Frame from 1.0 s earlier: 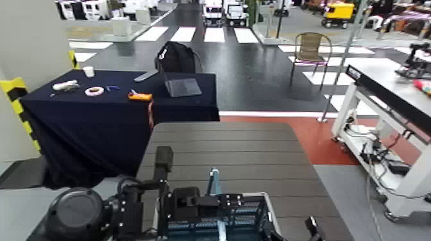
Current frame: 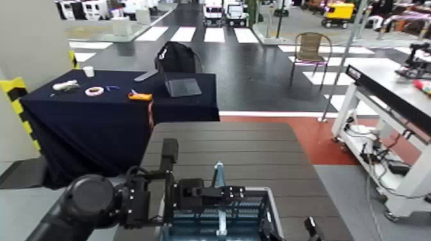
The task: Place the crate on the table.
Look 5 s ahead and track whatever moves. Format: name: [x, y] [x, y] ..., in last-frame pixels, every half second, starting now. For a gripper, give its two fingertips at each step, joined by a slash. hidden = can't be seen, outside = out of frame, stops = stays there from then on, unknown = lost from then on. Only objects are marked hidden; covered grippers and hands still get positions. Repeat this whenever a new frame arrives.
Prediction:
blue crate with handle: [218, 227] [221, 216] [224, 206] [227, 195] [228, 198] [229, 201] [231, 204] stops
left gripper: [244, 193]/[243, 196] [246, 181]/[245, 184] [248, 169]/[246, 173] [249, 158]/[248, 161] [249, 160]/[248, 164] [249, 163]/[248, 167] [249, 165]/[247, 169] [245, 162]/[240, 171] [233, 157]/[224, 167] [205, 143]/[185, 149] [180, 141]/[148, 142]

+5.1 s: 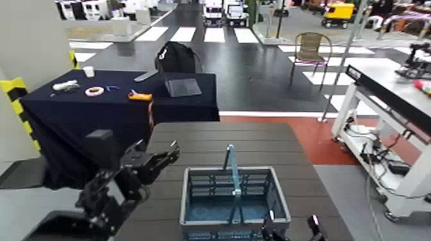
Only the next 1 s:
left gripper: [176, 142]/[141, 142] [163, 175]/[125, 175] [154, 201]/[112, 199]

